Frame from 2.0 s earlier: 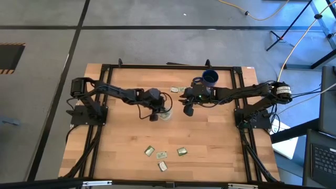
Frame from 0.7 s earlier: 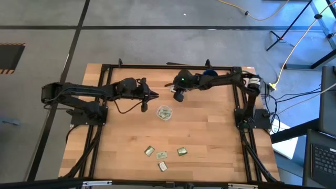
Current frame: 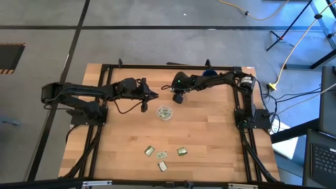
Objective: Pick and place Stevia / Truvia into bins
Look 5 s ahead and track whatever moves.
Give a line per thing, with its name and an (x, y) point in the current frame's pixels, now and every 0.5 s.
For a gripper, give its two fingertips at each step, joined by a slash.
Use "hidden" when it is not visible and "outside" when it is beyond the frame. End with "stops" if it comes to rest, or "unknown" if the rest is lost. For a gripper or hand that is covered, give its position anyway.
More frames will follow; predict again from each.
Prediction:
green and white sweetener packet: (174, 90) (174, 90) (173, 91) (169, 100) (166, 108) (165, 111) stops
robot's right gripper: (174, 92)/(175, 91) (175, 92)/(175, 91) (175, 92)/(175, 91) (171, 97)/(171, 97) (167, 111)/(167, 111) (166, 113)/(166, 113) (166, 114)/(166, 113) (175, 100)/(176, 98) (183, 90)/(184, 88) stops

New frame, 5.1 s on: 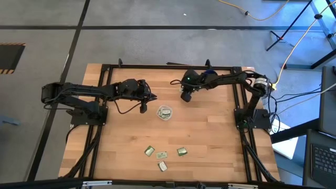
pale green sweetener packet: (183, 89) (183, 89) hidden hidden (184, 89) (184, 89) hidden hidden hidden (167, 110) (166, 111)
robot's right gripper: (183, 91)/(183, 89) (183, 92)/(184, 91) (184, 91)/(184, 91) (180, 91)/(180, 91) (182, 90)/(183, 87) (182, 91)/(184, 89) (184, 91)/(184, 90) (184, 91)/(184, 91) (173, 102)/(173, 102) (167, 111)/(167, 111) (166, 113)/(166, 113)

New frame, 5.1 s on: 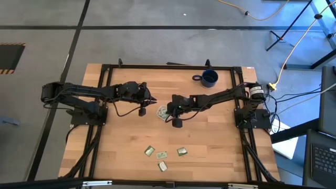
green and white sweetener packet: (150, 151) (150, 151) (150, 151) (150, 151) (150, 151) (150, 151) (151, 145) (160, 122) (164, 113) stops
robot's left gripper: (157, 100)/(157, 102) (157, 102)/(157, 105) (153, 129)/(152, 131) (152, 144)/(151, 147) (152, 149)/(150, 152) (151, 150)/(150, 151) (151, 149)/(151, 149) (164, 120)/(164, 120) (165, 111)/(164, 111) (164, 113)/(164, 113) (165, 111)/(165, 113)
robot's right gripper: (166, 114)/(166, 114) (166, 115)/(166, 113) (170, 113)/(170, 110) (169, 109)/(170, 106) (169, 109)/(169, 106) (169, 108)/(169, 105) (170, 108)/(170, 105) (178, 112)/(179, 109) (180, 112)/(180, 109) (179, 111)/(180, 108) (179, 122)/(178, 118)

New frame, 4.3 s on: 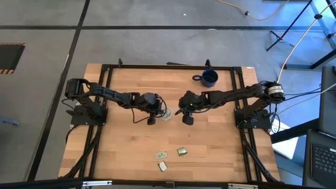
green and white sweetener packet: (182, 151) (182, 151) (182, 151) (182, 151) (182, 152) (180, 151) (176, 141) (168, 119) (165, 112) stops
robot's left gripper: (164, 113)/(164, 113) (164, 112)/(164, 114) (165, 108)/(165, 111) (156, 111)/(155, 114) (155, 113)/(155, 116) (155, 113)/(155, 116) (155, 113)/(155, 116) (155, 116)/(154, 119) (154, 119)/(153, 122) stops
robot's right gripper: (179, 111)/(180, 108) (178, 113)/(179, 110) (177, 132)/(176, 128) (181, 147)/(180, 143) (181, 152)/(181, 150) (181, 152)/(181, 151) (178, 147)/(178, 147) (166, 115)/(166, 115) (164, 113)/(164, 113) (165, 111)/(165, 110) (165, 112)/(165, 109)

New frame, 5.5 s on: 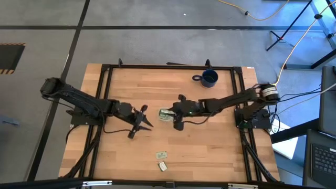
pale green sweetener packet: (162, 155) (162, 155) (162, 155) (162, 155) (162, 156) (163, 156) (163, 156) (162, 156) (164, 136) (166, 118) (167, 113)
robot's left gripper: (153, 127)/(152, 130) (158, 148)/(157, 150) (162, 155)/(160, 157) (160, 153)/(159, 155) (160, 155)/(159, 156) (160, 156)/(159, 157) (160, 156)/(160, 156) (159, 156)/(159, 156) (160, 143)/(160, 143) (164, 117)/(164, 117) (164, 116)/(164, 116)
robot's right gripper: (167, 115)/(168, 111) (171, 119)/(172, 115) (171, 120)/(172, 116) (172, 120)/(172, 116) (172, 120)/(173, 116) (172, 120)/(173, 116) (172, 120)/(173, 116) (173, 120)/(174, 116) stops

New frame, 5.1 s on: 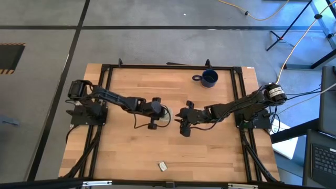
robot's left gripper: (164, 116)/(164, 116) (164, 115)/(164, 116) (163, 113)/(163, 115) (156, 129)/(155, 130) (152, 133)/(151, 135) (147, 141)/(146, 143) (146, 142)/(145, 144) (146, 142)/(145, 144) (144, 142)/(143, 144) (140, 141)/(139, 142) (139, 142)/(138, 143)
robot's right gripper: (175, 120)/(176, 116) (175, 120)/(176, 116) (174, 121)/(175, 117) (172, 141)/(170, 137) (161, 164)/(160, 160) (160, 169)/(159, 164) (162, 164)/(161, 163) (160, 163)/(160, 162) (161, 135)/(161, 134) (159, 115)/(159, 115) (161, 113)/(161, 113)

